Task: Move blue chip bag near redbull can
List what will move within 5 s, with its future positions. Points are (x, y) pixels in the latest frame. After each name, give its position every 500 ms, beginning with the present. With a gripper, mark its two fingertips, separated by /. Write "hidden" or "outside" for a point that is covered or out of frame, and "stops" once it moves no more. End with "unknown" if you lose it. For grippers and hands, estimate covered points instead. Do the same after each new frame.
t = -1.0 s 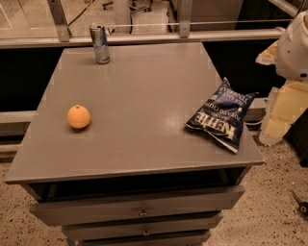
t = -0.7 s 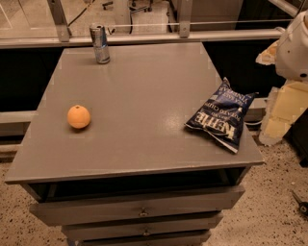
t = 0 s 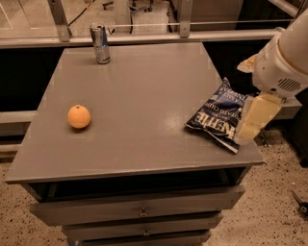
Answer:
blue chip bag: (222, 115) (222, 115) (222, 115) (222, 113) (219, 106) (217, 98) (215, 90) (204, 76) (175, 51) (146, 31) (130, 36)
robot gripper: (240, 141)/(239, 67) (233, 131)/(237, 62) (224, 124)/(231, 63) (219, 119)/(225, 75) (217, 111)/(223, 82) (216, 100)/(222, 74) (216, 90)/(221, 65) (207, 74)/(212, 51) (180, 49)/(187, 26) (151, 30)/(159, 11) (134, 34)/(141, 16)

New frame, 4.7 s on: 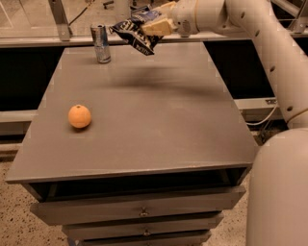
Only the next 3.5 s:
blue chip bag: (138, 31) (126, 38) (120, 45) (117, 50) (117, 52) (117, 55) (117, 59) (117, 61)
robot gripper: (143, 29)/(151, 11) (130, 36)/(137, 18) (122, 43)/(129, 25) (119, 49)/(125, 31) (118, 52)/(125, 35) (126, 55)/(136, 28) (134, 57)/(146, 22) (140, 59)/(154, 18)

